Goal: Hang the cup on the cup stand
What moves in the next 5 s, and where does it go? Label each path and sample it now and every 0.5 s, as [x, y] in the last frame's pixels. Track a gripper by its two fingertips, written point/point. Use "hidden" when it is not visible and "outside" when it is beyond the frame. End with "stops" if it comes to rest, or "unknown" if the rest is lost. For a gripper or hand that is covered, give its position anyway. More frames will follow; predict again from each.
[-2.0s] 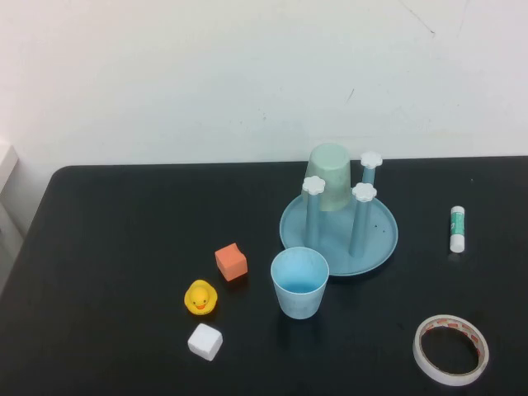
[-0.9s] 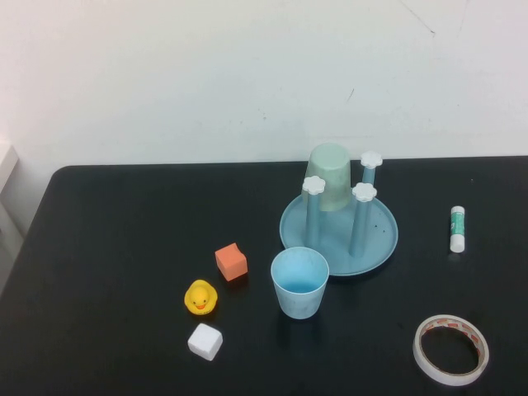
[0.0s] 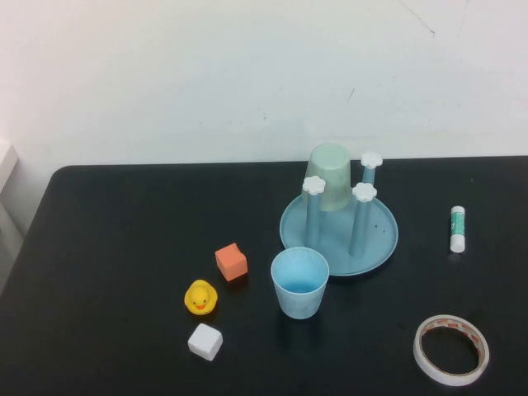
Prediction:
light blue plastic cup: [299, 282] [299, 282] [299, 282] [299, 282] [299, 282] [299, 282] [304, 286] [230, 273] [130, 197] [28, 195] [9, 222]
robot's left gripper: outside outside outside outside outside outside outside outside [12, 275]/outside [9, 274]/outside outside
robot's right gripper: outside outside outside [487, 237]/[488, 237] [326, 244]/[347, 231] [301, 265]/[324, 257] [310, 270]/[316, 268] [257, 269]/[259, 268] [157, 166]/[158, 164] [33, 186]/[35, 184] [3, 209]/[6, 208]

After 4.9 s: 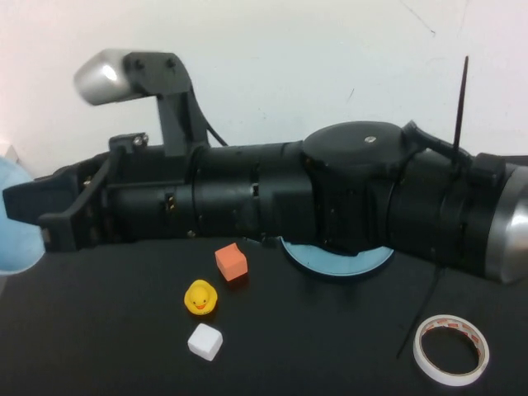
light blue plastic cup: [10, 216] [5, 246] [2, 302] [3, 297] [3, 286] [36, 202] [78, 99] [268, 89] [380, 99] [401, 114] [396, 123]
robot's left gripper: outside outside outside outside outside outside [105, 59]/[153, 85] outside/[319, 31] [399, 94]/[433, 125] [400, 103]/[433, 126] [390, 121]/[423, 141]
robot's right gripper: [8, 205]/[10, 204] outside outside outside [12, 265]/[36, 249] [198, 367]/[200, 355] [405, 310]/[405, 310] outside outside outside outside

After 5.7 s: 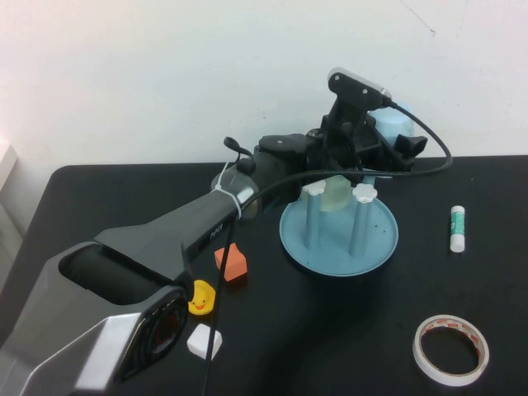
light blue plastic cup: [389, 137] [388, 136] [384, 136] [383, 139] [374, 175] [372, 184] stops
robot's left gripper: [392, 123]/[426, 140] [390, 122]/[425, 137] [386, 121]/[423, 135] [384, 123]/[422, 134] [375, 131]/[418, 135] [422, 99]/[425, 100] [272, 85]/[272, 86] outside outside outside outside

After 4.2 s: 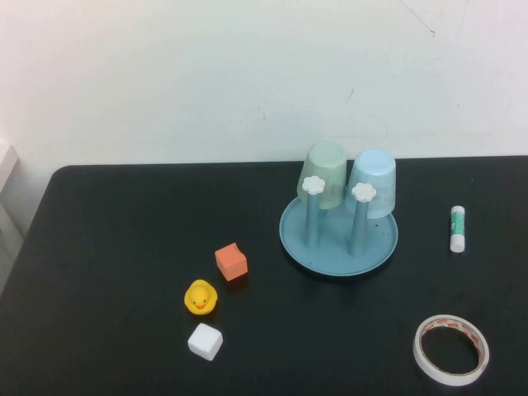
robot's left gripper: outside [28, 202]/[28, 203] outside outside outside outside stops

